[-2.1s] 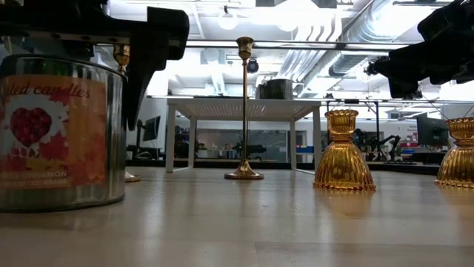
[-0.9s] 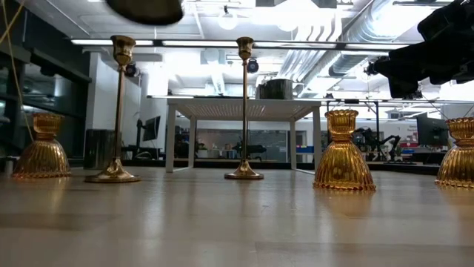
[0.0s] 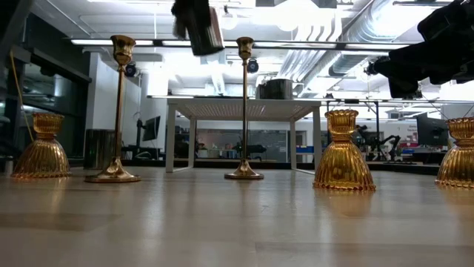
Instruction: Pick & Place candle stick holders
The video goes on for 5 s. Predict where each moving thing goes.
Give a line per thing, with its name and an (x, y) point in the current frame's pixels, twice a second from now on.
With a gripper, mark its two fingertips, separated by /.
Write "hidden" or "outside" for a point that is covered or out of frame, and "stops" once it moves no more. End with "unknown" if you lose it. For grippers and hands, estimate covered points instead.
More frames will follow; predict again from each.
candle jar with red and orange label: (205, 31) (222, 67) (231, 81) (235, 82) (233, 83) (233, 84) (234, 86) (236, 88) (238, 88) (241, 90) (243, 90)
robot's left gripper: (199, 37)/(207, 28) (219, 70)/(230, 66) (227, 82)/(241, 77) (224, 84)/(241, 79) (222, 88)/(242, 82) (221, 89)/(242, 83) (223, 94)/(245, 88) (226, 93)/(247, 87) (228, 92)/(248, 86) (230, 91)/(251, 85) (232, 85)/(252, 77)

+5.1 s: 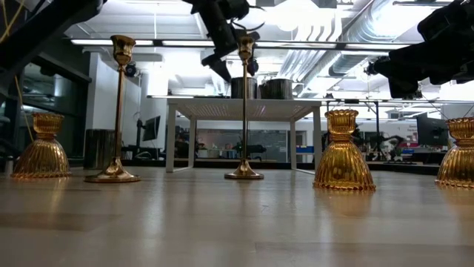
robot's left gripper: (232, 83)/(252, 75) (224, 74)/(243, 67) (210, 73)/(219, 69) (215, 82)/(216, 82) (223, 90)/(223, 90) (232, 87)/(232, 87) (231, 89)/(231, 89) (192, 87)/(192, 87) (162, 88)/(162, 88) (131, 110)/(131, 110) (113, 125)/(123, 127)

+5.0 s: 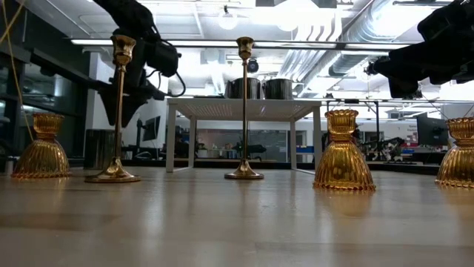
robot's left gripper: (113, 125)/(123, 127) (115, 125)/(129, 128) (116, 131)/(130, 135) (113, 137)/(127, 141) (107, 141)/(121, 146) (110, 142)/(123, 147) (113, 143)/(124, 147) (113, 143)/(118, 145) (112, 143)/(116, 145) stops

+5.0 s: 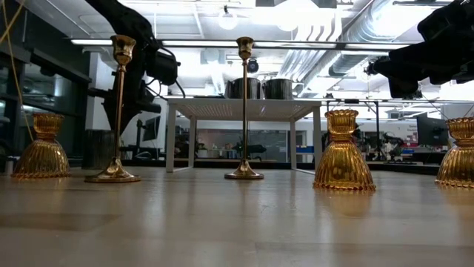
silver candle jar with tag: (101, 149) (104, 149) (97, 148) (81, 149) (64, 151) (53, 151) (52, 151) (57, 151) (69, 152) (62, 152) (59, 152)
robot's left gripper: (110, 143)/(112, 144) (112, 144)/(112, 144) (113, 147)/(113, 147) (121, 138)/(121, 138) (114, 113)/(114, 113) (77, 107)/(77, 107) (76, 108)/(69, 105) (69, 117)/(46, 110) (66, 132)/(43, 132) (82, 140)/(61, 143) (73, 147)/(46, 152)

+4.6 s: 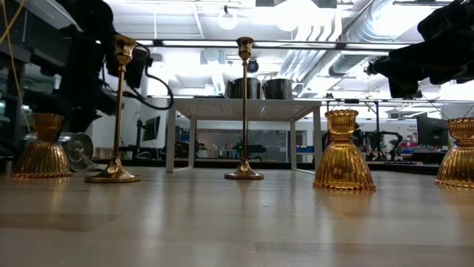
silver candle jar with tag: (59, 152) (58, 152) (61, 152) (67, 152) (71, 152) (75, 151) (77, 151) (81, 146) (96, 131) (117, 104) (144, 72)
robot's left gripper: (74, 144)/(51, 148) (72, 149)/(44, 153) (72, 153)/(42, 157) (75, 155)/(48, 158) (78, 152)/(55, 156) (88, 147)/(68, 150) (86, 146)/(66, 149) (89, 143)/(69, 147) (106, 124)/(94, 128) (122, 100)/(115, 105) (145, 66)/(151, 69)

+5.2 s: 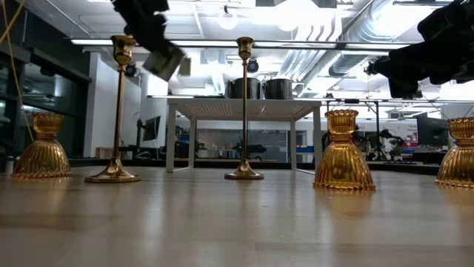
silver candle jar with tag: (164, 61) (198, 66) (211, 76) (210, 82) (209, 87) stops
robot's left gripper: (161, 56)/(170, 57) (193, 61)/(205, 59) (206, 75)/(216, 69) (201, 83)/(209, 76) (206, 93)/(215, 87) (206, 96)/(215, 92) (205, 97)/(215, 92) (205, 97)/(216, 91) (202, 84)/(212, 76) (189, 68)/(199, 60) (175, 62)/(182, 48)

